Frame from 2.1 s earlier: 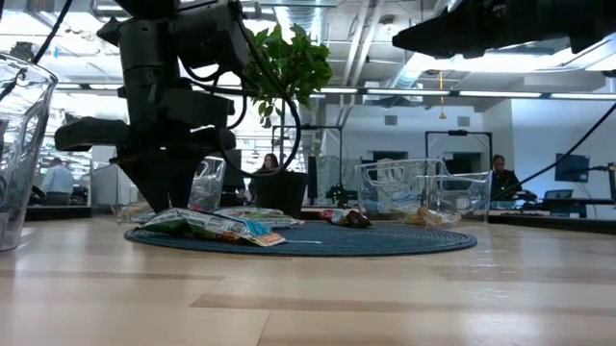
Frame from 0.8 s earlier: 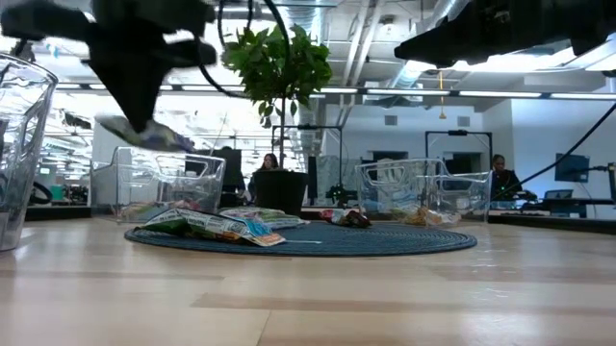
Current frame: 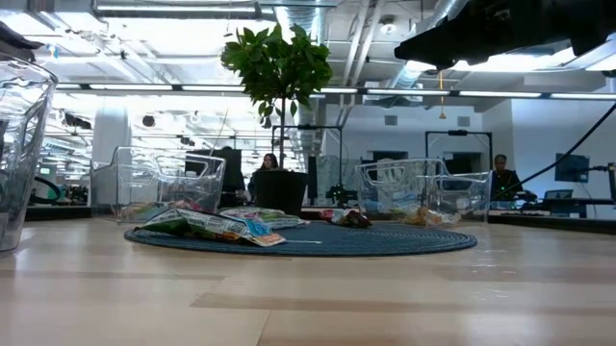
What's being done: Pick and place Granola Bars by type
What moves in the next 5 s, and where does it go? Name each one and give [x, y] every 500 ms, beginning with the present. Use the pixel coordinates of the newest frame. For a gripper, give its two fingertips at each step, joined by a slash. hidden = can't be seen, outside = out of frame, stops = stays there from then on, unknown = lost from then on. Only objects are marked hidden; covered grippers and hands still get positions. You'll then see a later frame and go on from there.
robot's left gripper: outside outside outside outside [109, 19]/[103, 20] [108, 24]/[102, 25] [105, 28]/[99, 29] stops
robot's right gripper: [400, 48]/[395, 52] [398, 52]/[393, 57] [333, 88]/[332, 89] [258, 146]/[256, 143] [260, 189]/[256, 186] [261, 191]/[258, 188] [279, 197]/[279, 193] [256, 178]/[254, 175] [237, 203]/[236, 199] [253, 217]/[251, 212] [249, 210]/[248, 210]

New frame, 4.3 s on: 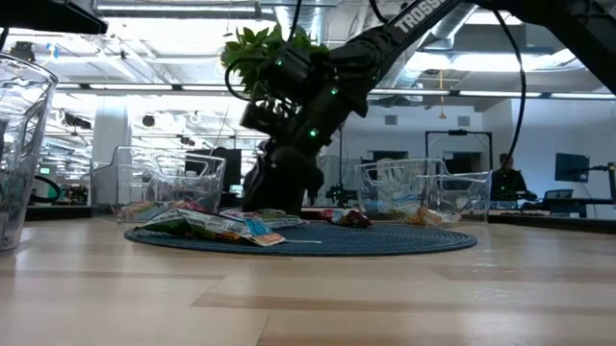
orange granola bar: hidden hidden hidden [302, 155] [372, 127] [420, 151] [439, 191] [448, 214] stops
robot's left gripper: [105, 30]/[98, 32] [105, 30]/[98, 32] [103, 37]/[96, 39] [98, 48]/[90, 51] [98, 49]/[89, 51] [100, 44]/[92, 45] [101, 40]/[93, 41] [100, 42]/[92, 43] [121, 40]/[115, 47] [202, 60]/[194, 63] [258, 122]/[253, 122]
robot's right gripper: [244, 209]/[243, 205] [252, 215]/[252, 213] [242, 188]/[242, 188] [309, 165]/[309, 165] [370, 105]/[370, 105] [417, 150]/[417, 150] [423, 165]/[426, 162] [396, 104]/[399, 103] [420, 27]/[415, 34] [428, 19]/[419, 26] [413, 19]/[408, 24]

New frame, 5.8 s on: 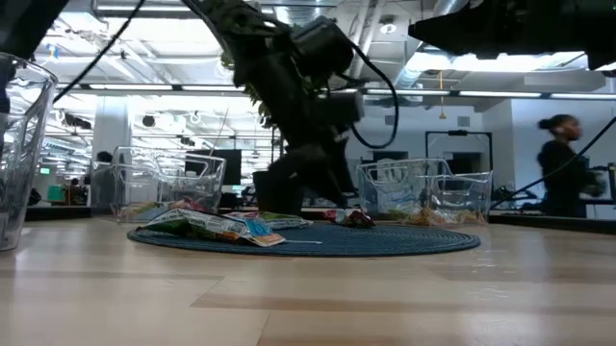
red granola bar: [349, 218] [352, 218] [349, 218] [343, 217] [343, 205] [302, 146] [236, 112] [175, 113] [169, 171] [160, 208] [160, 208]
robot's left gripper: [351, 188]/[343, 201] [362, 210]/[354, 225] [360, 210]/[357, 218] [355, 211]/[355, 212] [350, 194]/[350, 194] [312, 114]/[312, 114] [233, 66]/[233, 66] [183, 82]/[183, 82] [172, 98]/[171, 101] [185, 103]/[183, 108] [184, 64]/[178, 65]
robot's right gripper: [414, 28]/[408, 30] [415, 35]/[408, 37] [415, 35]/[408, 37] [415, 36]/[408, 38] [415, 40]/[408, 41] [415, 42]/[409, 44] [415, 42]/[409, 45] [415, 41]/[409, 44] [415, 41]/[409, 44] [419, 43]/[407, 46] [346, 50]/[338, 51]

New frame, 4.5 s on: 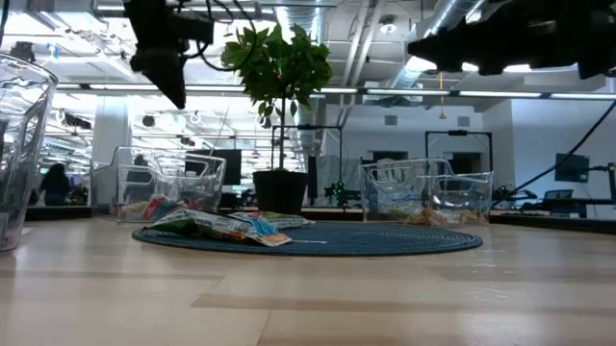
blue and green granola bar: [218, 227] [218, 227] [218, 227] [218, 227] [218, 227] [218, 227] [218, 227] [218, 227] [218, 224] [218, 216] [214, 211]
robot's left gripper: [183, 104]/[181, 109] [185, 68]/[179, 69] [149, 66]/[141, 67] [142, 61]/[133, 61] [142, 61]/[133, 61] [141, 62]/[133, 61] [133, 66]/[121, 65] [121, 93]/[105, 92] [127, 88]/[111, 88] stops
robot's right gripper: [420, 46]/[409, 49] [353, 47]/[344, 49] [256, 138]/[254, 134] [242, 164]/[241, 160] [245, 172]/[243, 168] [247, 190]/[244, 186] [252, 202]/[250, 197] [229, 173]/[225, 173] [238, 192]/[233, 189] [248, 202]/[246, 202] [261, 234]/[258, 232]

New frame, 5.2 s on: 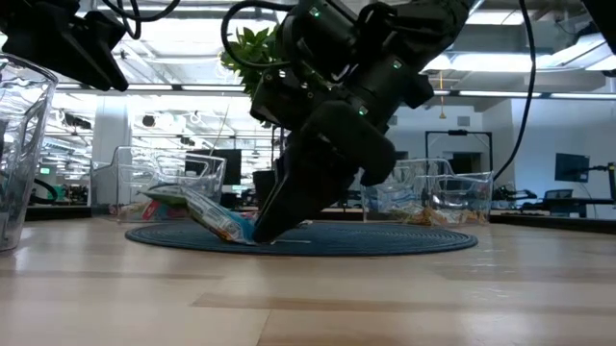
blue and green granola bar: [207, 214] [201, 219] [200, 205] [287, 146] [372, 141] [427, 166] [438, 204] stops
robot's left gripper: [126, 89]/[110, 88] [126, 89]/[110, 88] [126, 89]/[110, 89] [126, 90]/[110, 89] [126, 90]/[110, 89] [126, 89]/[110, 89] [126, 89]/[110, 89] [144, 77]/[134, 77] [196, 101]/[188, 101] [253, 141]/[247, 141] [268, 197]/[263, 200]
robot's right gripper: [263, 241]/[260, 239] [262, 241]/[262, 240] [252, 214]/[252, 214] [319, 146]/[319, 146] [425, 118]/[425, 118] [447, 149]/[447, 149] [437, 165]/[440, 161] [421, 127]/[434, 116] [410, 62]/[424, 53] [420, 55]/[433, 45] [421, 59]/[433, 50]

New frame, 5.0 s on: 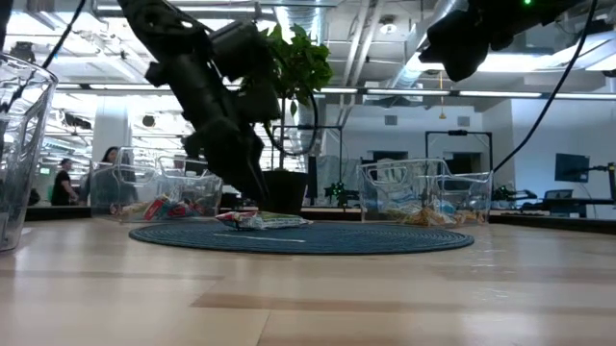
red and green granola bar: [264, 220] [265, 221] [265, 221] [266, 221] [266, 219] [272, 206] [271, 162] [218, 112] [171, 97] [166, 146] [169, 206]
robot's left gripper: [268, 197]/[263, 200] [264, 211]/[258, 215] [257, 216]/[252, 217] [260, 214]/[257, 215] [257, 215]/[257, 215] [268, 203]/[268, 203] [268, 158]/[268, 158] [213, 102]/[213, 102] [164, 93]/[164, 93] [160, 130]/[160, 130] [162, 128]/[161, 132]
robot's right gripper: [421, 59]/[433, 50] [421, 60]/[433, 51] [421, 61]/[433, 52] [421, 62]/[433, 53] [420, 70]/[432, 61] stops

